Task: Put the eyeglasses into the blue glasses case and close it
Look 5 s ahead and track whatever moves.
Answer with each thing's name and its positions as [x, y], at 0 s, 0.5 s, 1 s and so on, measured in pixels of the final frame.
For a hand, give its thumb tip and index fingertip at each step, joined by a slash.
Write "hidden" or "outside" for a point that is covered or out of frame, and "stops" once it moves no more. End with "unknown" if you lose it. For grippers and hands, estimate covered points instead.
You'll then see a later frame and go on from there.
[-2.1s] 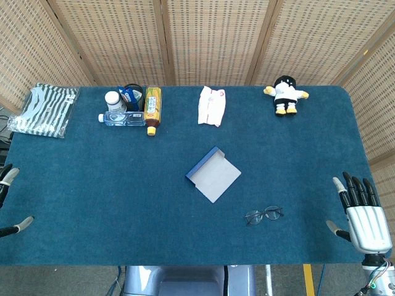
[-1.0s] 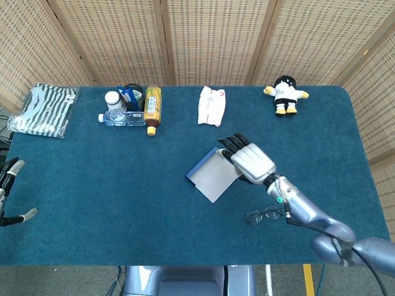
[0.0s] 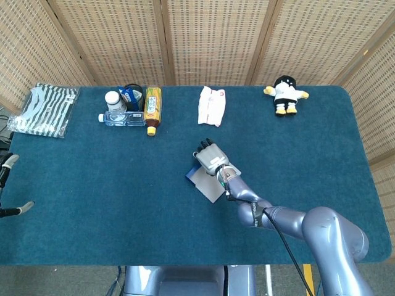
blue glasses case: [214, 175] [220, 179] [224, 182] stops
thin-framed eyeglasses: hidden [264, 215] [264, 215] [264, 215] [264, 215] [264, 215] [264, 215] [265, 216] [265, 216] [259, 213] [243, 203]
left robot hand: [33, 202]/[18, 155] [38, 205]/[25, 158] [41, 207]/[30, 160] [40, 209]/[29, 161] stops
right robot hand: [204, 165]/[194, 154] [232, 165]/[224, 150] [244, 164]/[236, 143] [261, 187]/[250, 164] [270, 208]/[263, 192] [267, 214]/[263, 207] [264, 215]/[259, 210] [262, 215]/[259, 211] [261, 215]/[259, 211] [256, 213]/[253, 208] [240, 203]/[236, 197]

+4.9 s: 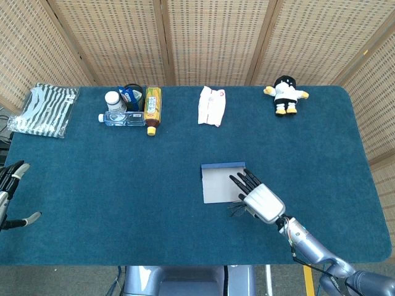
thin-framed eyeglasses: [248, 208] [225, 186] [226, 177] stops
left robot hand: [41, 213]/[29, 165] [36, 211]/[23, 162] stops
right robot hand: [244, 207]/[241, 201] [223, 185]/[218, 179] [225, 176]/[219, 170] [226, 176]/[220, 169] [226, 176]/[218, 166] [226, 183]/[218, 174] [231, 196]/[224, 187] [228, 197]/[221, 187] stops

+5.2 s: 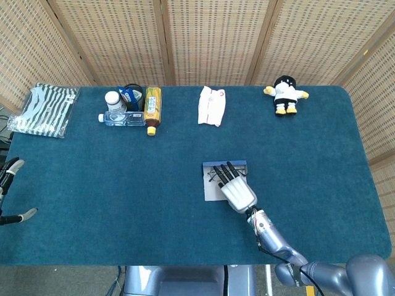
blue glasses case: [225, 180] [225, 175] [224, 173] [225, 174] [226, 176] [233, 192] [236, 202] stops
thin-framed eyeglasses: [227, 175] [226, 171] [225, 170] [226, 171] [226, 174] [235, 192] [238, 202] hidden hidden hidden hidden
right robot hand: [227, 197]/[220, 186] [228, 193]/[220, 183] [227, 191]/[220, 182] [229, 191]/[222, 182] [233, 191]/[225, 183] [243, 205]/[235, 195] [244, 212]/[237, 203] [241, 207]/[232, 191] [241, 205]/[231, 189] [241, 205]/[218, 173] [255, 220]/[228, 187]

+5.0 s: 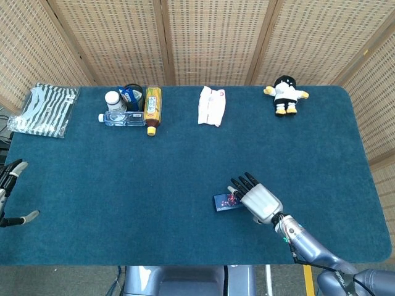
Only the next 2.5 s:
right robot hand: [255, 220]/[228, 187] [246, 218]/[222, 189] [243, 214]/[224, 190] [241, 212]/[225, 190] [249, 213]/[229, 179] [278, 203]/[273, 162]

